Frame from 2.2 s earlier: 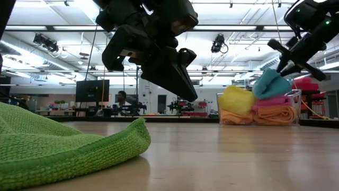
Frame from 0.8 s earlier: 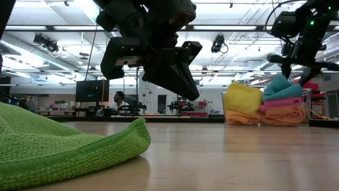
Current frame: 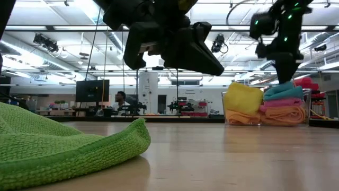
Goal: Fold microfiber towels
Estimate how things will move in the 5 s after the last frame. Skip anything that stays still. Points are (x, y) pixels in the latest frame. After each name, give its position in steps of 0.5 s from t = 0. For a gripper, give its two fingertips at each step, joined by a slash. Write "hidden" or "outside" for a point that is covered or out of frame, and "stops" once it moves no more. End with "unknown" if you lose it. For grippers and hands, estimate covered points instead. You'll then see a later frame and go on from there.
teal folded towel: (283, 92) (286, 94) (289, 96) (292, 98) (296, 96) (300, 94) (300, 94) (300, 94) (297, 94) stops
yellow folded towel: (243, 98) (244, 98) (245, 98) (246, 98) (250, 97) (253, 95) (253, 96) (252, 100) (249, 106) (249, 100) (249, 100)
clear plastic bin of towels: (266, 108) (267, 108) (268, 108) (270, 108) (273, 107) (277, 107) (277, 107) (277, 107) (274, 107) stops
robot's left gripper: (222, 71)/(221, 72) (215, 80)/(214, 80) (215, 80)/(214, 80) (215, 80)/(214, 80) (213, 82)/(212, 82) (213, 82)/(212, 83) (211, 83)/(211, 84) (209, 85)/(209, 85) (209, 85)/(208, 85) (166, 80)/(164, 80) (118, 96)/(112, 93)
robot's right gripper: (283, 85)/(287, 84) (292, 104)/(294, 103) (283, 91)/(285, 90) (290, 108)/(292, 107) (277, 99)/(279, 100) (280, 93)/(282, 93) (258, 69)/(259, 71) (257, 93)/(259, 93) (252, 107)/(254, 107) (242, 78)/(243, 78) (214, 59)/(213, 62)

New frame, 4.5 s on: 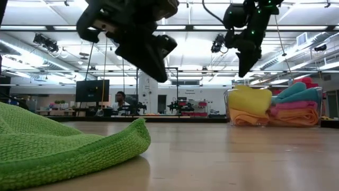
green microfiber towel: (56, 144) (56, 144) (56, 144) (59, 137) (62, 127) (68, 121) (75, 121) (83, 121) (87, 120) stops
robot's left gripper: (166, 80)/(164, 80) (118, 96)/(112, 93) (69, 112)/(58, 109) (40, 130)/(28, 131) (47, 118)/(46, 118) (99, 72)/(98, 72) (120, 85)/(119, 85) (130, 82)/(125, 83) (105, 88)/(98, 87) (72, 79)/(63, 76) (3, 73)/outside
robot's right gripper: (242, 78)/(243, 78) (214, 59)/(213, 62) (209, 42)/(205, 45) (206, 52)/(202, 55) (202, 47)/(198, 50) (198, 59)/(194, 62) (211, 66)/(203, 69) (207, 82)/(200, 85) (190, 105)/(181, 105) (181, 130)/(168, 125) (174, 128)/(173, 128)

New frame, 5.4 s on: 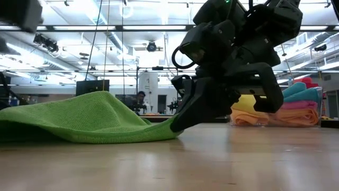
green microfiber towel: (87, 120) (87, 120) (87, 120) (87, 120) (93, 96) (101, 65) (117, 70) (133, 75) (150, 80) (168, 84) (192, 86)
robot's left gripper: outside outside outside outside outside outside outside (108, 20)/(108, 20) (106, 26)/(106, 26) (102, 46)/(102, 45) outside
robot's right gripper: (173, 128)/(172, 127) (173, 127)/(172, 127) (173, 127)/(172, 127) (173, 127)/(172, 127) (179, 85)/(178, 85) outside outside (178, 19)/(179, 19) (198, 40)/(197, 40) (248, 49)/(247, 49) outside

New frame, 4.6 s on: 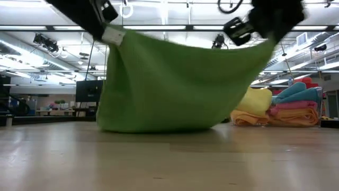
green microfiber towel: (172, 85) (196, 86) (200, 96) (197, 107) (195, 119) (194, 124) (193, 126) (193, 126) (193, 126) (208, 128) (211, 128)
robot's left gripper: (104, 42)/(102, 41) outside (104, 82)/(103, 82) (119, 106)/(118, 106) (116, 108)/(116, 108) (119, 108)/(118, 108) (120, 105)/(117, 108) (127, 104)/(121, 106) (134, 98)/(131, 99) (141, 93)/(135, 94) (148, 90)/(141, 91)
robot's right gripper: (270, 44)/(269, 45) (330, 20)/(328, 21) (254, 86)/(253, 86) (238, 97)/(238, 97) (231, 98)/(230, 98) (228, 97)/(226, 97) (229, 99)/(223, 97) (247, 97)/(233, 99) (261, 133)/(249, 129) (281, 128)/(265, 121) (260, 113)/(250, 108)

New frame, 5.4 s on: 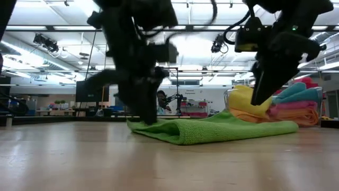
green microfiber towel: (211, 128) (208, 134) (216, 132) (224, 131) (227, 131) (226, 131) (224, 130) (221, 130) (213, 130) (209, 131) (214, 111)
robot's left gripper: (155, 120)/(151, 122) (147, 132)/(144, 132) (159, 131)/(156, 131) (176, 104)/(174, 104) (168, 109)/(160, 111) (168, 132)/(143, 140) (160, 137)/(153, 139) (160, 122)/(159, 122) (148, 125)/(147, 125) (145, 125)/(144, 126) (136, 119)/(134, 119)
robot's right gripper: (258, 105)/(254, 105) (284, 130)/(276, 127) (256, 129)/(248, 124) (259, 120)/(251, 117) (257, 109)/(249, 108) (255, 99)/(249, 99) (248, 80)/(241, 83) (257, 92)/(245, 95) (271, 141)/(253, 133) (270, 147)/(255, 138) (288, 129)/(286, 129)

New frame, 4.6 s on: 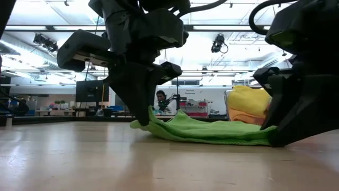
green microfiber towel: (209, 131) (216, 106) (225, 114) (234, 130) (233, 135) (231, 132) (232, 133) (232, 133) (232, 133) (231, 133) (224, 132)
robot's left gripper: (147, 125)/(146, 125) (122, 118)/(118, 117) (135, 94)/(132, 93) (161, 107)/(160, 107) (158, 134)/(157, 134) (165, 125)/(155, 126) (169, 97)/(159, 97) (164, 108)/(148, 108) (180, 101)/(176, 101) (183, 116)/(184, 110) (179, 136)/(180, 135)
robot's right gripper: (270, 148)/(260, 141) (306, 106)/(303, 106) (320, 98)/(317, 98) (298, 124)/(297, 124) (287, 133)/(285, 132) (291, 126)/(275, 124) (272, 86)/(260, 88) (272, 101)/(258, 99) (279, 100)/(272, 99) (273, 105)/(269, 106) (267, 101)/(262, 102)

